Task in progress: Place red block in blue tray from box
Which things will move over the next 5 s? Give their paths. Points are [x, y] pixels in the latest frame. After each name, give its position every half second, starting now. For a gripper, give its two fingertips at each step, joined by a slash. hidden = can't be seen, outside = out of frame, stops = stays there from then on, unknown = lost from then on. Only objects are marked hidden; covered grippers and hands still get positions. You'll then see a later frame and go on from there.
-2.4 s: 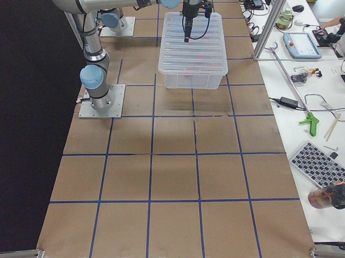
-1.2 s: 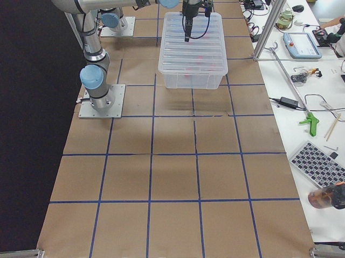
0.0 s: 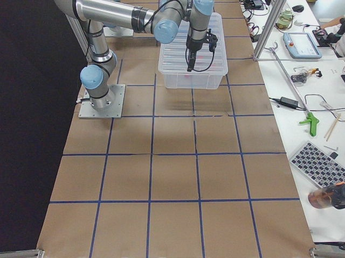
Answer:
clear plastic box lid: [193, 42] [193, 42] [193, 42] [193, 42] [194, 45] [194, 47] [194, 52] [193, 57] [193, 62] [194, 65] [194, 66]
robot's left gripper: outside outside outside outside outside outside outside outside outside outside [196, 12]/[183, 11]
robot's right gripper: [190, 58]/[189, 70] [188, 65]/[187, 77] [186, 68]/[184, 80] [184, 71]/[183, 83] [186, 73]/[186, 85] [187, 78]/[187, 90] [186, 86]/[187, 98] [185, 91]/[186, 103] [185, 96]/[185, 109] [185, 101]/[185, 114] [184, 102]/[184, 115]

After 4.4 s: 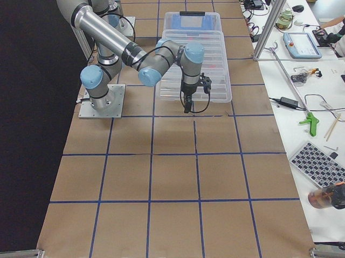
robot's left gripper: outside [195, 8]/[183, 7] [198, 25]/[186, 24] [194, 37]/[183, 36] [194, 42]/[186, 41] [193, 39]/[189, 39] [193, 29]/[188, 29] [193, 11]/[188, 11] [193, 2]/[188, 2] [193, 5]/[188, 5] [194, 16]/[190, 15]
robot's right gripper: [185, 100]/[186, 112] [184, 103]/[184, 116] [187, 96]/[186, 109] [191, 69]/[190, 81] [191, 43]/[189, 54] [189, 33]/[187, 44] [188, 31]/[186, 42] [188, 32]/[186, 42] [188, 35]/[187, 45] [191, 50]/[191, 62] [194, 76]/[195, 90]

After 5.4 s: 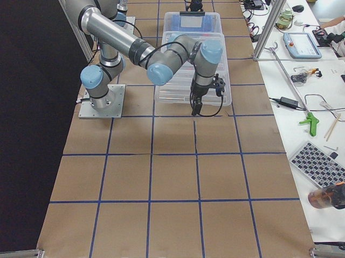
clear plastic box lid: [194, 67] [194, 67] [194, 66] [194, 63] [194, 59] [193, 56] [193, 52] [193, 48] [193, 44] stops
robot's left gripper: [194, 20]/[189, 19] [198, 15]/[188, 14] [194, 3]/[183, 2] outside outside outside outside stops
robot's right gripper: [193, 99]/[194, 114] [188, 110]/[187, 124] [185, 107]/[183, 120] [182, 102]/[180, 116] [181, 98]/[180, 111] [179, 93]/[178, 106] [179, 87]/[179, 100] [179, 80]/[178, 93] [178, 76]/[177, 89] [178, 74]/[176, 87] [182, 69]/[181, 82]

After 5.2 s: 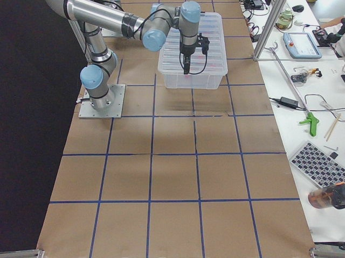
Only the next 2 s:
robot's right gripper: [185, 62]/[185, 75] [189, 38]/[188, 50] [189, 28]/[188, 39] [187, 29]/[186, 39] [186, 30]/[184, 40]

